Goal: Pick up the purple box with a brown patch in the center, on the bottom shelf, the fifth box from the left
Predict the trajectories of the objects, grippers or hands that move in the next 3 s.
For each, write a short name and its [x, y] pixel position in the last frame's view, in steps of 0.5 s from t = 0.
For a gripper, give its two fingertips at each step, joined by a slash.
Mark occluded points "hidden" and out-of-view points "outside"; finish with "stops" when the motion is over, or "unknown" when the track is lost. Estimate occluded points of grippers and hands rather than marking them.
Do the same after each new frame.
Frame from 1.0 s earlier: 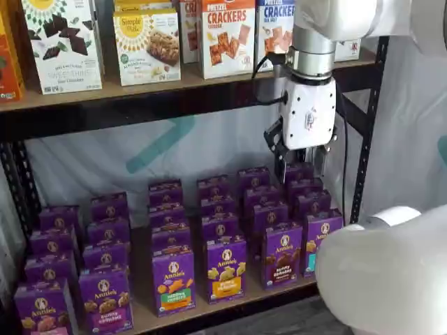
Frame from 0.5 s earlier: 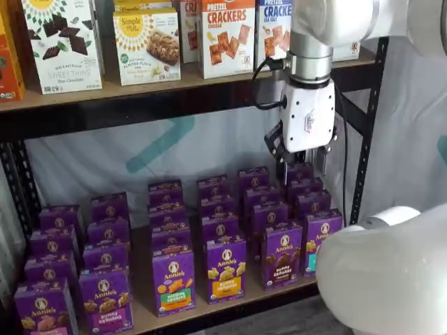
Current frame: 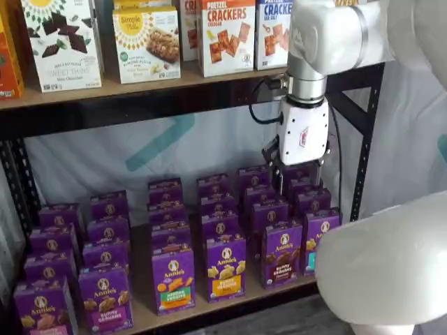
robot gripper: [281, 195]/[318, 186] [279, 209]/[314, 202] [278, 224]/[311, 217] [277, 238]/[308, 231] [276, 246]/[306, 240] [275, 253]/[303, 246] [270, 253]/[298, 246]

